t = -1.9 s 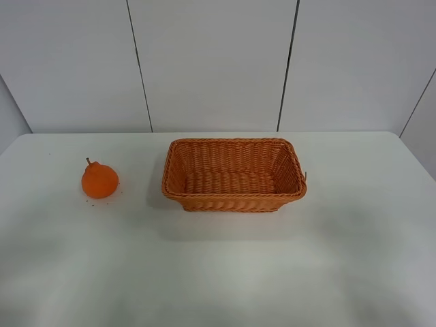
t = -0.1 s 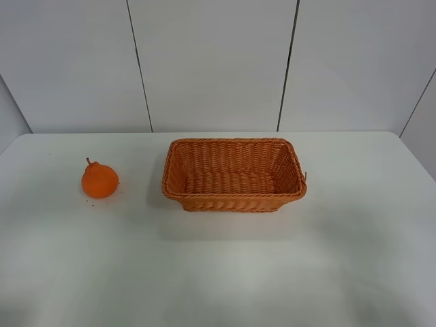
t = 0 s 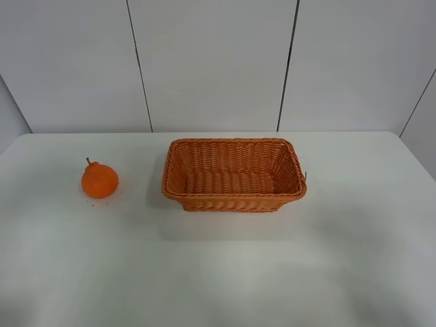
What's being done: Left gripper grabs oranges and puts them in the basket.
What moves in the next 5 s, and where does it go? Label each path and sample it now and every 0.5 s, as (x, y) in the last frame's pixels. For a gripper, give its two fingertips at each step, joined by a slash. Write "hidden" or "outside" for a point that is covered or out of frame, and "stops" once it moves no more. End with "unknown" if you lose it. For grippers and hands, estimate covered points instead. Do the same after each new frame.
orange with stem: (99, 181) (99, 181) (99, 181) (99, 181) (99, 181) (101, 183) (99, 183) (96, 182) (88, 172) (85, 155) (145, 143)
black robot gripper: outside (31, 153)/(26, 139) (81, 167)/(79, 150) (98, 166)/(99, 151) (106, 174)/(109, 160) (109, 188)/(113, 173) (103, 188)/(112, 176) (93, 185)/(109, 174) (85, 173)/(101, 158) (83, 157)/(95, 137) (141, 145)/(154, 130)

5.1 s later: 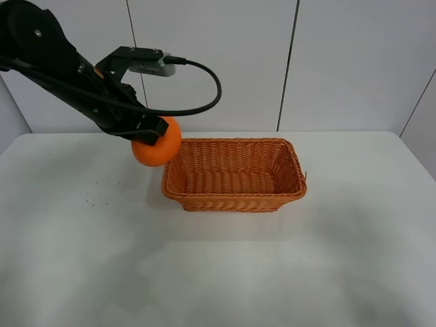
orange with stem: (156, 141) (201, 148) (206, 158) (212, 168) (212, 172) (211, 173) (210, 175) (209, 176) (207, 178) (206, 179) (205, 181)
black robot gripper: (152, 143)/(165, 129) (197, 150)/(213, 136) (208, 157)/(219, 142) (219, 164)/(224, 147) outside outside outside outside outside outside outside

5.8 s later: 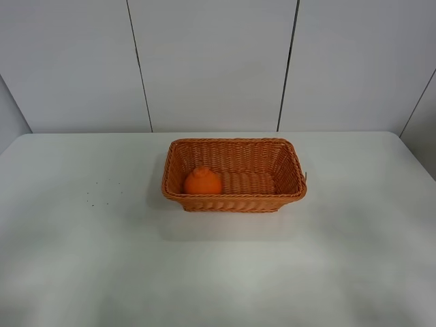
orange with stem: (203, 183) (198, 183) (193, 183) (188, 183) (183, 182) (178, 182) (173, 182) (167, 182) (162, 182) (157, 181) (152, 181)

